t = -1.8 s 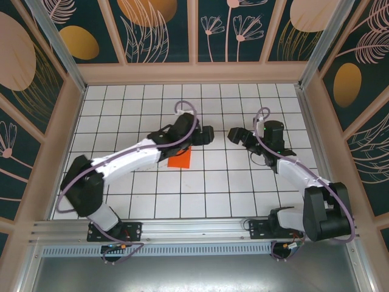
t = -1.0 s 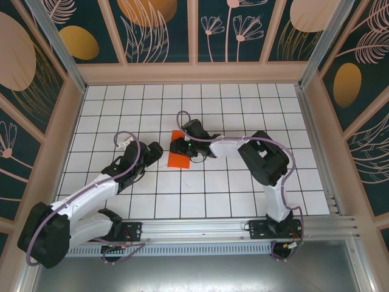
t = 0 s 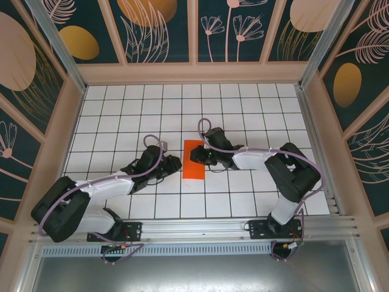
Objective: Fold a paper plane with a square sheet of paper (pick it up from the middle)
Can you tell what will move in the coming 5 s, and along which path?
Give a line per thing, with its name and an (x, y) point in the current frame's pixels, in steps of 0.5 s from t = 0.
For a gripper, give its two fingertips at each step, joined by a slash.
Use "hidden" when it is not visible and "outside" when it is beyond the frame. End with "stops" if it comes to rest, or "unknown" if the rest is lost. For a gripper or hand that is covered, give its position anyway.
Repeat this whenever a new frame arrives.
robot's left gripper: (179, 163)/(181, 162) (184, 170)/(184, 170) (186, 171)/(186, 171) (186, 172)/(186, 171) (186, 171)/(186, 170) (192, 153)/(192, 152) (189, 160)/(189, 160) (189, 160)/(190, 160) (189, 160)/(190, 160) (189, 160)/(190, 160) (186, 161)/(187, 161)
robot's right gripper: (191, 157)/(193, 158) (190, 163)/(190, 163) (189, 165)/(189, 165) (192, 162)/(193, 162) (204, 147)/(209, 149) (207, 156)/(217, 161) (205, 158)/(215, 163) (201, 165)/(209, 169) (200, 168)/(206, 171) (199, 170)/(204, 172) (203, 172)/(203, 172)

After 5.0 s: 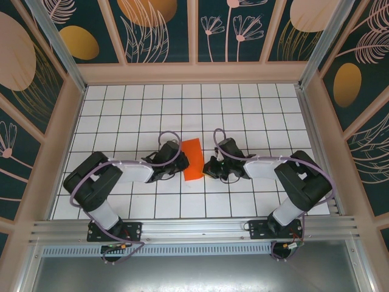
robot's left gripper: (186, 162)/(187, 161) (188, 158)/(189, 158) (189, 160)/(189, 160) (189, 160)/(190, 160) (189, 154)/(189, 154) stops
robot's right gripper: (203, 172)/(203, 172) (206, 176)/(206, 176) (206, 175)/(208, 176) (206, 174)/(206, 174) (199, 167)/(199, 167) (197, 166)/(197, 166) (194, 167)/(194, 167) stops

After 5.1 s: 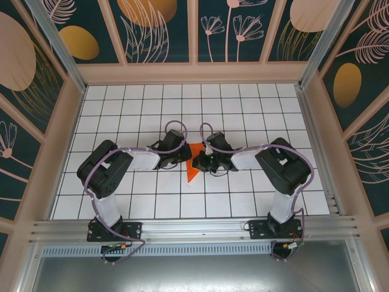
robot's left gripper: (189, 154)/(190, 154) (189, 154)/(190, 154) (176, 146)/(177, 145) (178, 159)/(179, 158) (190, 169)/(191, 168) (191, 172)/(191, 172) (192, 172)/(192, 172) (192, 174)/(192, 174) (194, 173)/(195, 173) (197, 174)/(199, 173) (200, 170)/(201, 169)
robot's right gripper: (192, 166)/(192, 166) (191, 166)/(192, 166) (188, 164)/(192, 166) (188, 164)/(192, 166) (191, 164)/(192, 165) (191, 163)/(193, 164) (195, 165)/(196, 166) (196, 164)/(198, 165) (199, 164)/(201, 164) stops

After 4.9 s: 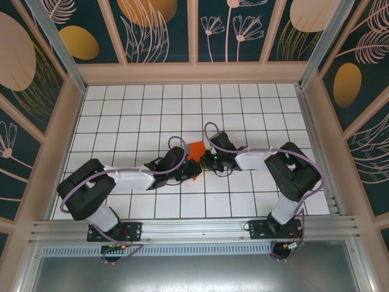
robot's left gripper: (200, 170)/(201, 169) (198, 172)/(199, 172) (199, 174)/(199, 174) (198, 175)/(199, 175) (196, 177)/(196, 177) (196, 177)/(196, 177) (195, 177)/(196, 177) (189, 176)/(190, 176) (190, 176)/(190, 176) (192, 168)/(193, 167) (190, 173)/(191, 173)
robot's right gripper: (200, 164)/(202, 165) (201, 164)/(202, 165) (201, 164)/(203, 165) (201, 164)/(203, 165) (203, 158)/(204, 158) (200, 165)/(201, 165) (208, 161)/(208, 161) (207, 154)/(208, 154) (200, 165)/(200, 165) stops

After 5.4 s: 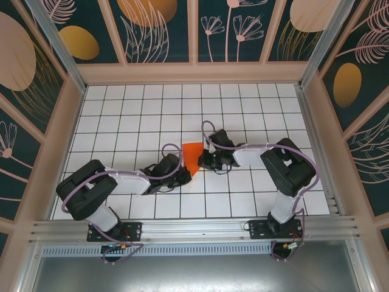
orange paper sheet: (193, 159) (193, 159) (193, 159) (193, 159) (197, 159) (201, 160) stops
robot's left gripper: (190, 178)/(190, 177) (185, 183)/(186, 183) (191, 169)/(191, 169) (190, 175)/(190, 175) (183, 179)/(183, 179) (192, 173)/(193, 173) (192, 176)/(192, 176) (192, 176)/(192, 176) (191, 176)/(191, 176) (194, 168)/(197, 167) (195, 162)/(196, 162)
robot's right gripper: (199, 165)/(199, 165) (199, 165)/(199, 165) (199, 164)/(199, 165) (199, 165)/(199, 165) (202, 166)/(203, 166) (205, 167)/(205, 167) (204, 165)/(205, 166) (198, 173)/(198, 173) (210, 163)/(210, 163) (218, 151)/(223, 154) (214, 154)/(222, 160)

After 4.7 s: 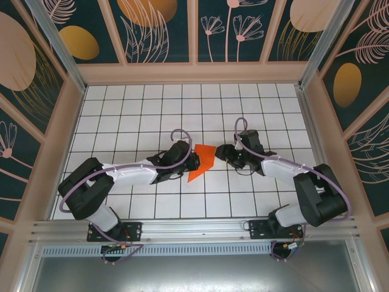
robot's left gripper: (197, 161)/(198, 160) (194, 164)/(194, 164) (192, 165)/(193, 165) (192, 165)/(193, 165) (192, 165)/(193, 165) (192, 165)/(193, 165) (192, 165)/(193, 165) (192, 165)/(193, 165) (192, 165)/(193, 165) (191, 161)/(195, 160) (178, 155)/(193, 152)
robot's right gripper: (216, 153)/(224, 158) (213, 155)/(222, 162) (210, 161)/(218, 167) (208, 161)/(215, 166) (206, 160)/(213, 165) (208, 160)/(215, 166) (207, 160)/(212, 165) (208, 161)/(213, 166) (207, 162)/(210, 165) (205, 162)/(207, 164) (209, 157)/(209, 157)

